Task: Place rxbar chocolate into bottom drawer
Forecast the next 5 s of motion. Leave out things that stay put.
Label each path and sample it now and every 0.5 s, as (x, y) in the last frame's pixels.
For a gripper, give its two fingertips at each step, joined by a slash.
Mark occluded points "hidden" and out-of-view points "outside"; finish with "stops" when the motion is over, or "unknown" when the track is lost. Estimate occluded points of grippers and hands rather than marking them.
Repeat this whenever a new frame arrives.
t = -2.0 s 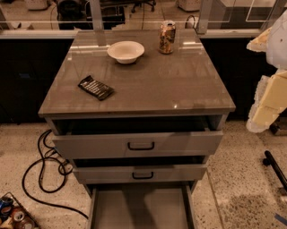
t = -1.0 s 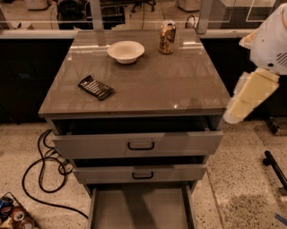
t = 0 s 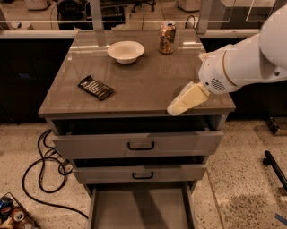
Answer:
robot gripper with cream fingers: (171, 111)/(200, 56) (158, 103)/(192, 53) (156, 97)/(193, 47) (143, 89)/(179, 42) (130, 82)/(164, 38) (117, 79)/(150, 39) (103, 86)/(139, 52) (91, 90)/(129, 59) (92, 94)/(128, 63) (92, 98)/(128, 67) (92, 101)/(129, 69)

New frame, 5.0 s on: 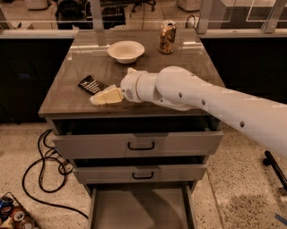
robot gripper with cream fingers: (92, 101)/(129, 69) (85, 97)/(121, 63) (81, 97)/(117, 64) (79, 99)/(116, 69) (77, 101)/(114, 73) (82, 95)/(108, 75) (87, 89)/(101, 77) stops

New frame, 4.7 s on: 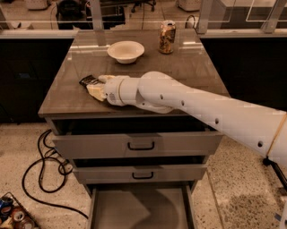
black rxbar chocolate bar: (96, 87) (96, 87) (96, 87) (96, 87) (96, 87) (96, 87) (96, 87) (96, 87) (95, 86) (91, 81) (87, 76)
robot gripper with cream fingers: (88, 87)/(100, 78) (88, 87)/(100, 78) (88, 87)/(100, 78) (88, 87)/(100, 78) (88, 87)/(100, 78) (88, 87)/(100, 78) (88, 87)/(100, 78) (88, 87)/(99, 78) (87, 87)/(98, 78) (84, 82)/(95, 73) (81, 78)/(93, 68)

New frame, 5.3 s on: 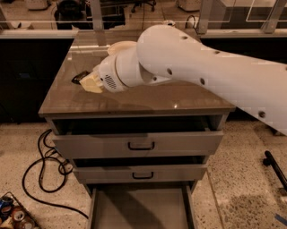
black rxbar chocolate bar: (88, 80) (90, 102) (87, 125) (95, 127) (120, 131) (150, 143) (171, 162) (172, 176) (169, 187) (163, 203) (157, 211)
robot gripper with cream fingers: (81, 81)/(94, 70) (82, 104)/(96, 90) (75, 131)/(90, 115) (84, 133)/(98, 117) (112, 137)/(122, 121) (144, 150)/(150, 134) (166, 169)/(168, 153) (168, 183)/(168, 167) (165, 194)/(165, 178) (159, 211)/(160, 194) (154, 218)/(155, 202)

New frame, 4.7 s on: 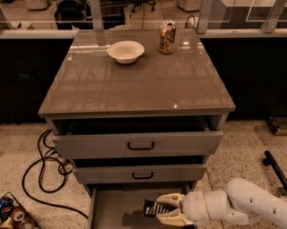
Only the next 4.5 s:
black rxbar chocolate bar: (161, 209) (155, 212) (150, 215) (146, 209) (139, 201) (132, 201) (127, 206) (123, 210) (122, 212) (122, 213)
robot gripper with cream fingers: (157, 216)/(158, 200) (152, 219)/(153, 203) (147, 221)/(148, 207) (143, 215)/(145, 201) (136, 207)/(138, 194) (130, 206)/(131, 194) (125, 211)/(126, 199) (121, 214)/(123, 204) (120, 216)/(124, 206) (120, 216)/(123, 207)

